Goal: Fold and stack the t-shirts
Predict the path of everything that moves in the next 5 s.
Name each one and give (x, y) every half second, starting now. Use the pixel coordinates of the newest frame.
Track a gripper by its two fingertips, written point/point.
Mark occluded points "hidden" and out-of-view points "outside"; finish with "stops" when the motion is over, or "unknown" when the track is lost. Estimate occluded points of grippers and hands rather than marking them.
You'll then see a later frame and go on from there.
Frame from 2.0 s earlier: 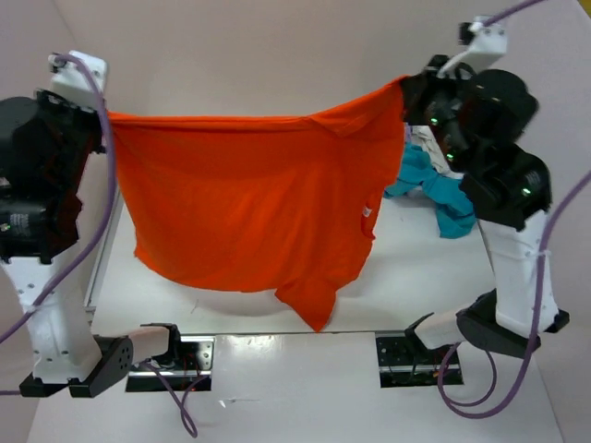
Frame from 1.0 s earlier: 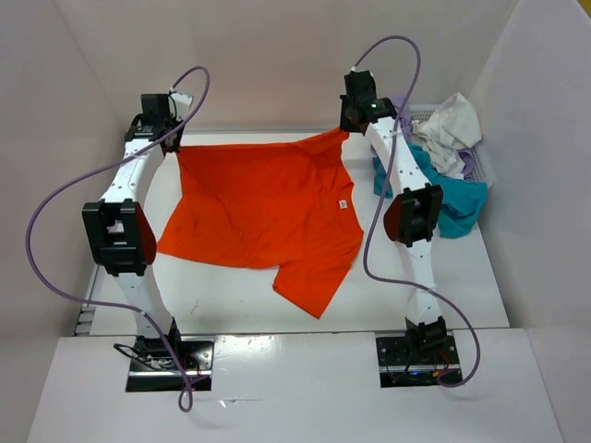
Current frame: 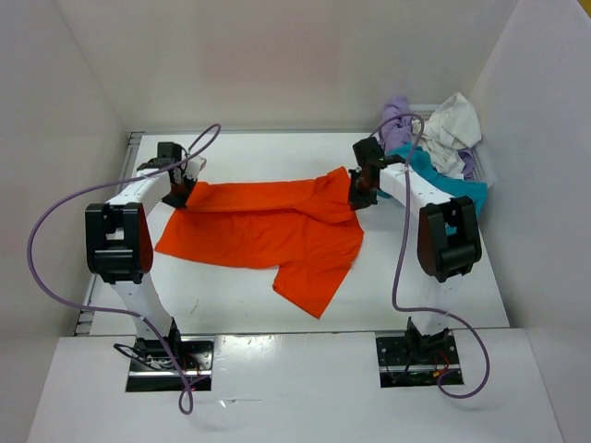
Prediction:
orange t-shirt: (272, 232) (271, 232) (267, 229) (271, 233) (270, 233) (269, 233) (268, 230) (267, 223) stops
left gripper: (180, 208)/(185, 207) (175, 198)/(179, 197) (173, 167)/(177, 166) (177, 201)/(183, 200) (168, 183)/(182, 186) (168, 177)/(189, 183) (174, 182)/(183, 185) (164, 180)/(169, 180) (156, 170)/(176, 172) (154, 203)/(179, 206) (159, 210)/(177, 212)
right gripper: (351, 207)/(355, 209) (344, 198)/(348, 200) (341, 187)/(346, 189) (344, 214)/(350, 216) (341, 198)/(354, 202) (338, 184)/(356, 189) (342, 178)/(351, 182) (349, 170)/(355, 174) (338, 163)/(356, 167) (338, 193)/(356, 198) (338, 205)/(352, 208)

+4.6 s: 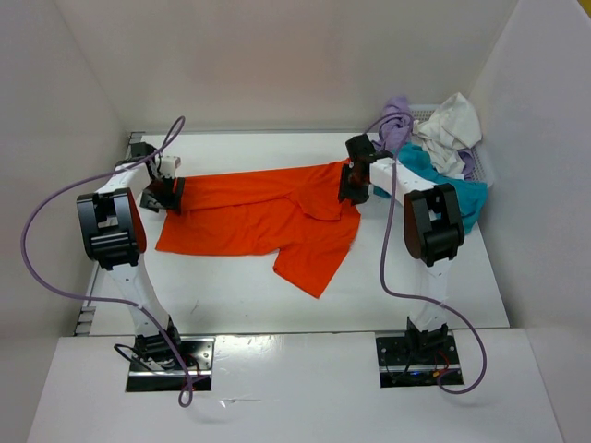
left gripper: (154, 211)/(179, 214) (160, 210)/(177, 212) (165, 208)/(174, 210) (167, 207)/(173, 208) (162, 188)/(168, 188) (157, 157)/(162, 156) (164, 174)/(170, 173) (163, 181)/(168, 181) (161, 185)/(167, 185) (148, 202)/(165, 205) (146, 227)/(167, 232)
right gripper: (339, 200)/(356, 205) (337, 206)/(351, 209) (336, 211)/(347, 213) (336, 212)/(342, 213) (335, 188)/(340, 189) (334, 149)/(339, 150) (342, 177)/(347, 178) (343, 192)/(347, 192) (338, 206)/(348, 208) (344, 216)/(359, 221) (332, 249)/(349, 254)

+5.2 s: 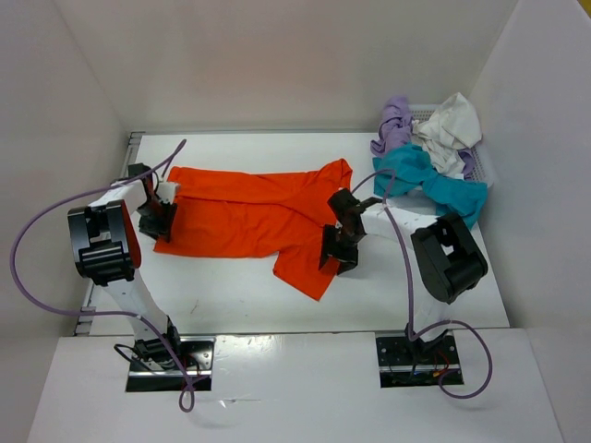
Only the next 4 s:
orange t-shirt: (265, 220) (262, 223) (259, 229) (258, 229) (257, 226) (255, 213) (254, 208) stops
left gripper: (151, 236)/(169, 242) (154, 249)/(161, 250) (151, 262)/(160, 265) (149, 268)/(162, 271) (154, 264)/(160, 266) (147, 234)/(153, 234) (146, 221)/(152, 222) (148, 217)/(153, 218) (149, 214)/(154, 215)
right gripper: (319, 269)/(339, 274) (329, 275)/(334, 275) (318, 289)/(332, 292) (315, 295)/(327, 299) (329, 277)/(333, 278) (336, 226)/(340, 227) (332, 199)/(337, 200) (323, 183)/(329, 184) (317, 171)/(322, 172)

